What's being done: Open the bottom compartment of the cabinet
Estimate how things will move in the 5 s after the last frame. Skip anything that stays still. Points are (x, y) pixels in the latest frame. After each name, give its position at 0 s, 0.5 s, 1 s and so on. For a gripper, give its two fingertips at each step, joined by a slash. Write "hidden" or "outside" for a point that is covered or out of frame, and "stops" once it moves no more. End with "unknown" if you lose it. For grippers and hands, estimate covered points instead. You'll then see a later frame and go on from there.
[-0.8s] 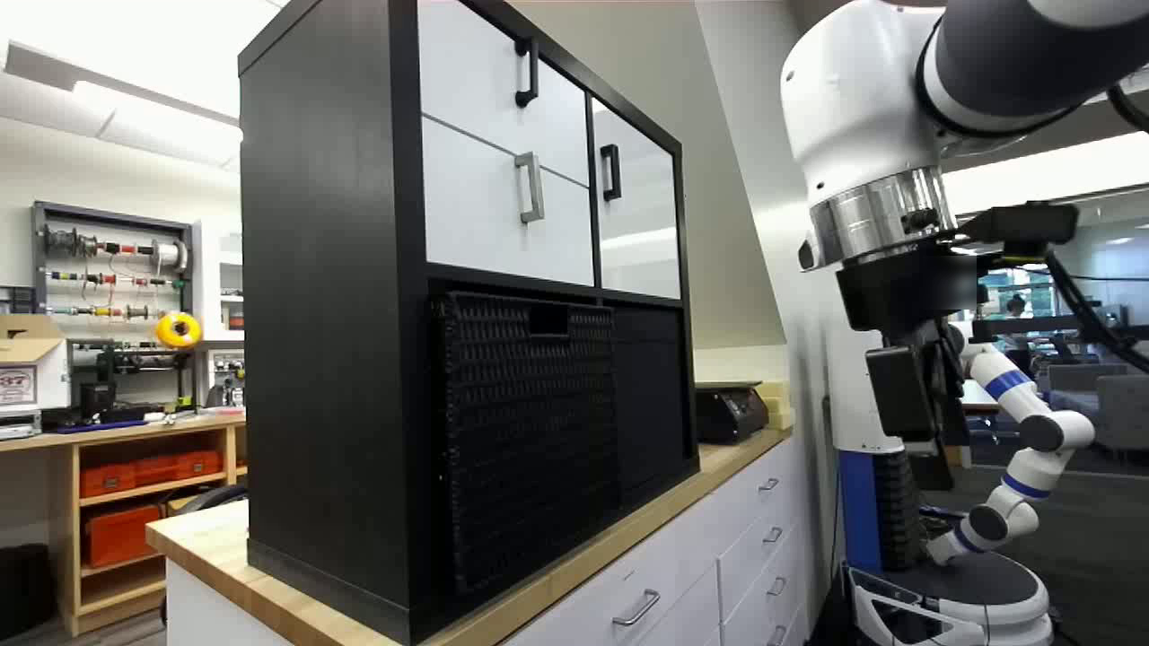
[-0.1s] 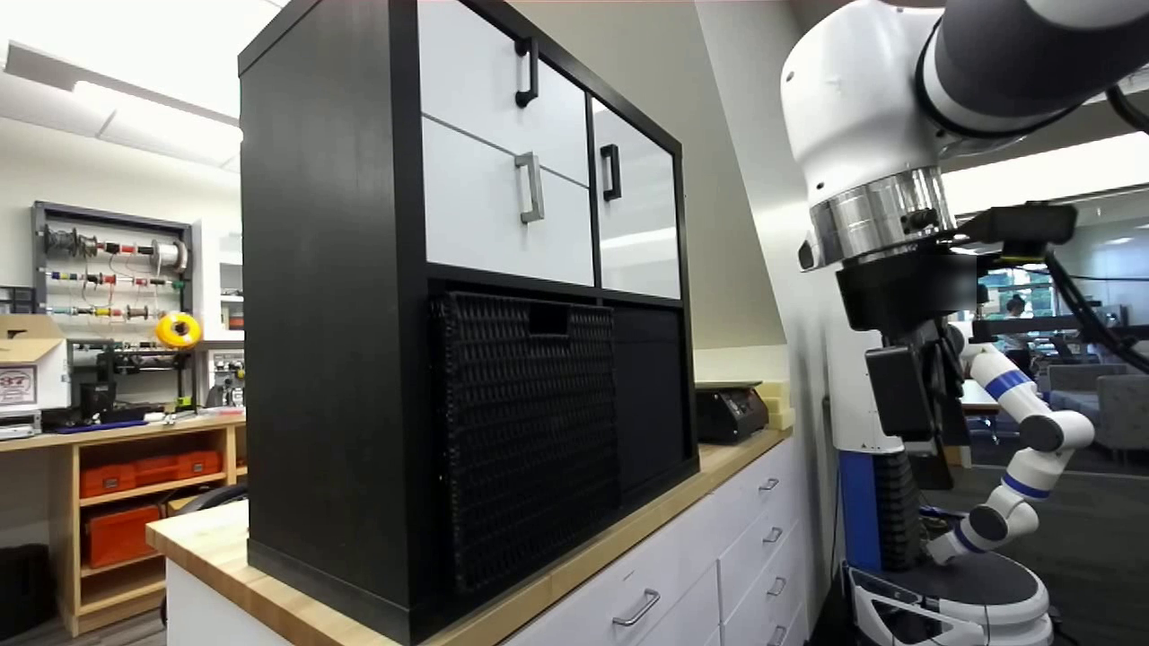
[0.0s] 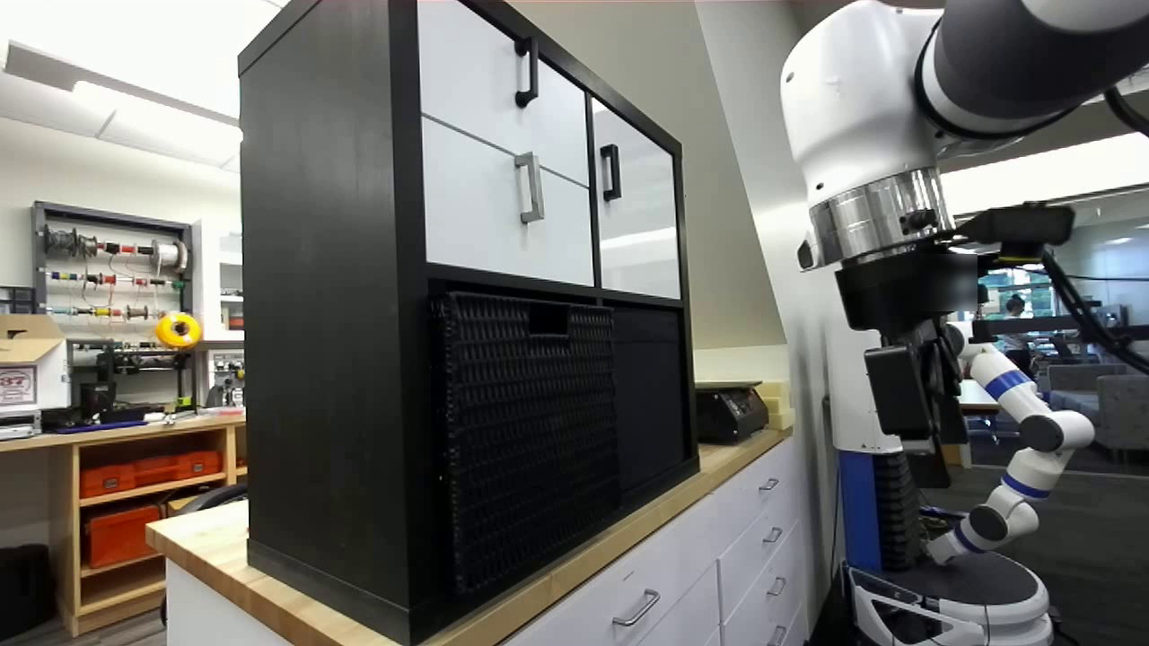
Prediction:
gripper: (949, 444)/(931, 484) (886, 423)/(868, 453) (801, 407)/(797, 433) (729, 391)/(749, 415) (685, 359)/(720, 384) (672, 352)/(710, 378) (672, 353)/(710, 379) (659, 330)/(696, 358) (634, 293)/(663, 326) (604, 273)/(628, 310) (572, 283)/(599, 326)

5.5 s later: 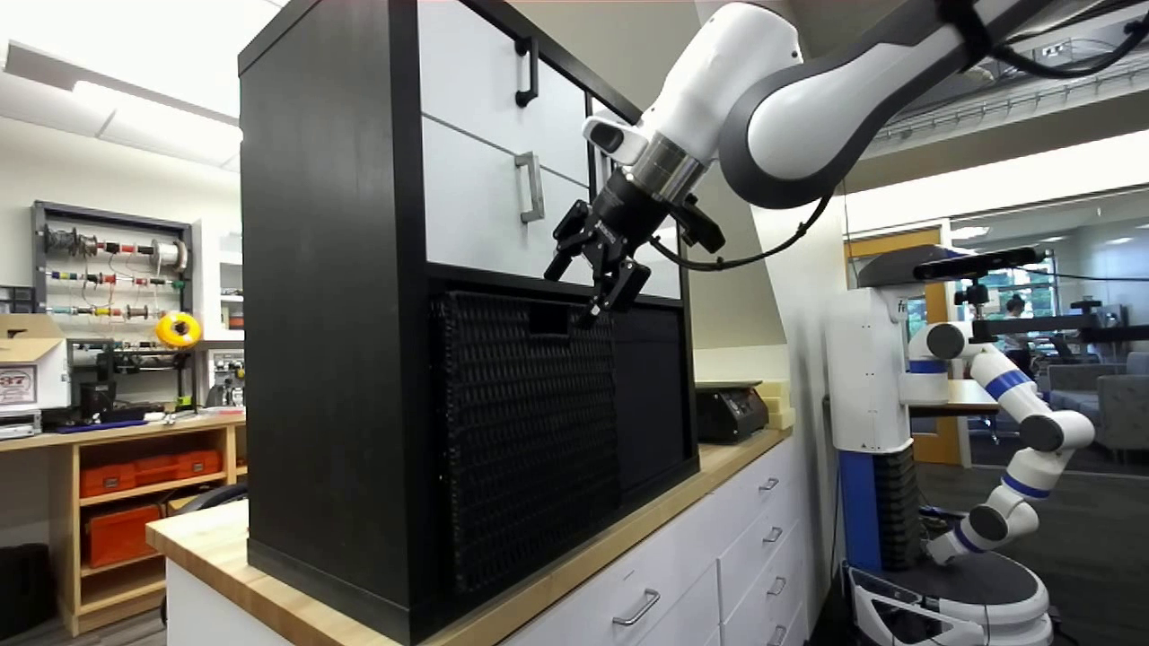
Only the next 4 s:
black woven basket: (519, 429) (519, 429) (519, 429) (521, 429) (528, 431) (541, 434) (546, 436) (550, 437) (555, 438)
gripper: (550, 281)/(579, 325) (529, 286)/(557, 330) (518, 317)/(538, 347) (524, 333)/(531, 343) (542, 338)/(547, 343) (574, 335)/(580, 340) (604, 324)/(620, 335) (604, 278)/(649, 307) (635, 258)/(685, 277)

